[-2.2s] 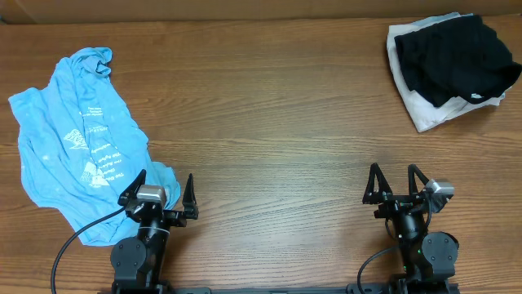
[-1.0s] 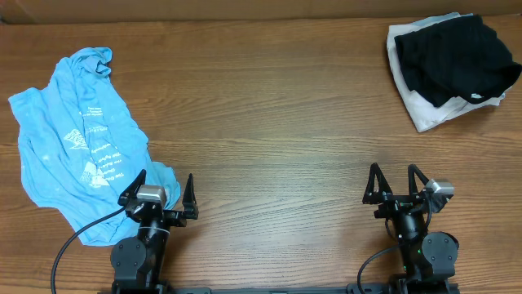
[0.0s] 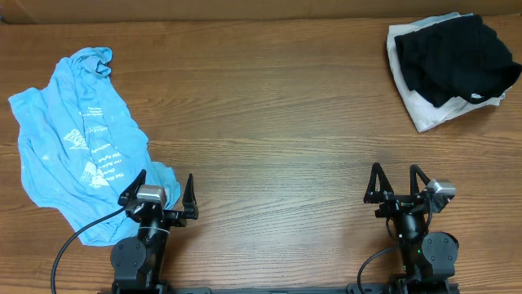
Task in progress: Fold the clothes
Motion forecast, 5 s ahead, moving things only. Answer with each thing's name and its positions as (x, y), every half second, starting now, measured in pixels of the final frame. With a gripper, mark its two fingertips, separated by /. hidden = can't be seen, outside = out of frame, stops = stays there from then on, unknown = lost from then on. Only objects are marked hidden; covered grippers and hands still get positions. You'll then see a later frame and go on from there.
light blue printed t-shirt: (83, 149) (83, 149) (83, 149) (83, 149) (83, 149) (83, 149) (96, 137) (137, 115) (261, 84) (265, 90) (264, 83)
robot's left gripper: (145, 173)/(188, 176) (145, 173)/(188, 176) (138, 173)/(183, 177) (127, 160)/(176, 163) (157, 148)/(197, 149) (165, 171)/(193, 167) (183, 163)/(183, 163) (229, 42)/(229, 42) outside outside outside
robot's right gripper: (375, 164)/(411, 166) (375, 164)/(412, 166) (383, 160)/(425, 159) (393, 158)/(440, 156) (353, 146)/(390, 140) (344, 146)/(375, 143) (344, 144)/(370, 143) (345, 142)/(369, 141) (338, 141)/(359, 138) (300, 165)/(317, 160) (274, 170)/(293, 163)

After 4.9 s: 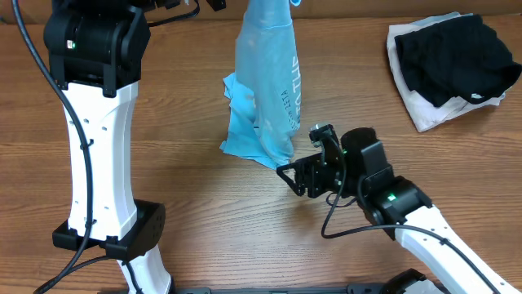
light blue printed t-shirt: (265, 84) (257, 83) (237, 89) (233, 105) (224, 125) (214, 164) (209, 202) (231, 166) (249, 147) (256, 139) (257, 139)
robot's left gripper: outside outside outside outside (74, 33)/(74, 33) outside outside (60, 66)/(60, 66) (116, 12)/(131, 9) (134, 34)/(177, 27) (117, 59)/(169, 48)
robot's right gripper: (278, 171)/(296, 164) (254, 171)/(276, 166) (251, 154)/(275, 150) (261, 163)/(261, 163) (353, 156)/(353, 156) (398, 168)/(398, 168) (424, 167)/(424, 166) (336, 87)/(336, 87) (327, 42)/(336, 43) (327, 41)/(366, 47) (375, 79)/(427, 92)

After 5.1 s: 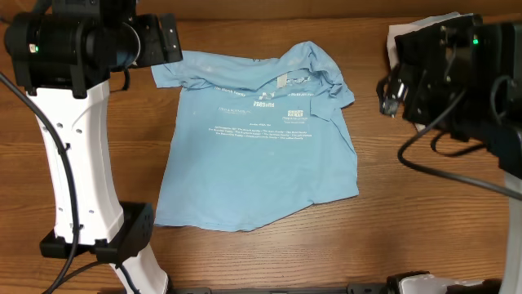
light blue printed t-shirt: (257, 139) (257, 139) (257, 139) (257, 139) (225, 131) (200, 132) (196, 132) (196, 132) (214, 132) (229, 136) (243, 140)
robot's left gripper: (122, 61)/(172, 50) (149, 135)/(193, 126) (195, 164)/(232, 164) (196, 168)/(231, 170) (150, 152)/(185, 145) (94, 144)/(131, 130) (143, 105)/(181, 96) (157, 103)/(196, 97) (168, 122)/(205, 117) (180, 182)/(216, 177) (172, 167)/(208, 163)
robot's right gripper: (379, 90)/(431, 103) (369, 128)/(416, 144) (354, 131)/(397, 145) (353, 130)/(396, 144) (350, 123)/(392, 137) (329, 102)/(367, 111) (282, 110)/(304, 110) (285, 123)/(285, 123) (366, 113)/(366, 113) (392, 125)/(392, 125) (378, 113)/(401, 124)

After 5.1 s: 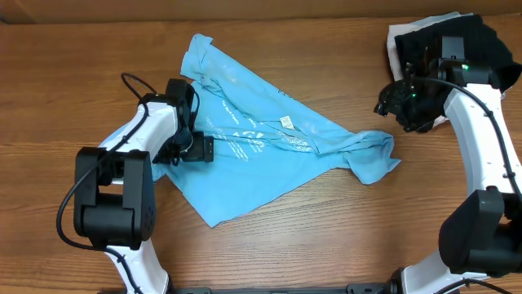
light blue printed t-shirt: (246, 141) (212, 137) (204, 136) (204, 136) (204, 136) (206, 131) (208, 127) (234, 122) (241, 121) (238, 119) (235, 117)
robot's left gripper: (169, 158)/(205, 156) (117, 156)/(155, 154) (143, 117)/(180, 110) (145, 114)/(182, 107) (144, 113)/(181, 105) (142, 112)/(179, 104) (142, 109)/(179, 101) (143, 109)/(179, 101) (153, 149)/(187, 138) (148, 148)/(183, 140) (121, 131)/(157, 122)
robot's right gripper: (374, 110)/(397, 120) (305, 87)/(332, 85) (232, 112)/(256, 100) (209, 113)/(231, 100) (220, 111)/(233, 105) (231, 109)/(231, 109) (271, 65)/(271, 65) (355, 46)/(383, 55) (342, 59)/(376, 70) (329, 75)/(367, 83) (330, 90)/(369, 99)

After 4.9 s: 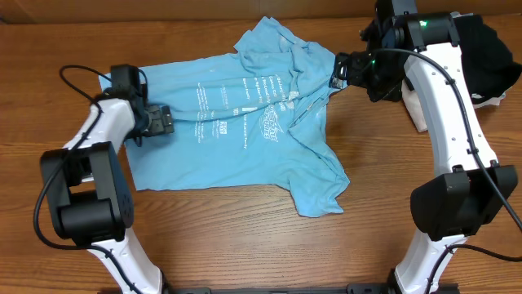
robot's left gripper: (130, 132)/(165, 124) (108, 125)/(145, 113) (122, 160)/(158, 144) (141, 191)/(175, 173) (135, 183)/(169, 167) (137, 187)/(169, 172) (143, 190)/(144, 190) (136, 145)/(136, 145) (158, 121)/(187, 117) (134, 116)/(168, 108) (143, 119)/(170, 121)
robot's right gripper: (330, 86)/(369, 95) (323, 103)/(364, 110) (320, 120)/(360, 125) (308, 141)/(349, 143) (370, 120)/(409, 131) stops

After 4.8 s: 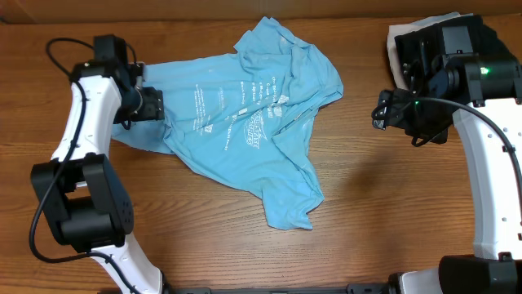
robot's left gripper: (134, 117)/(163, 115) (145, 114)/(170, 119) (139, 113)/(160, 120) (144, 113)/(166, 120) (137, 120)/(163, 129) (146, 124)/(164, 131) (149, 122)/(157, 125) (147, 118)/(154, 120) (148, 119)/(156, 121) (150, 121)/(155, 122) (154, 124)/(154, 124)

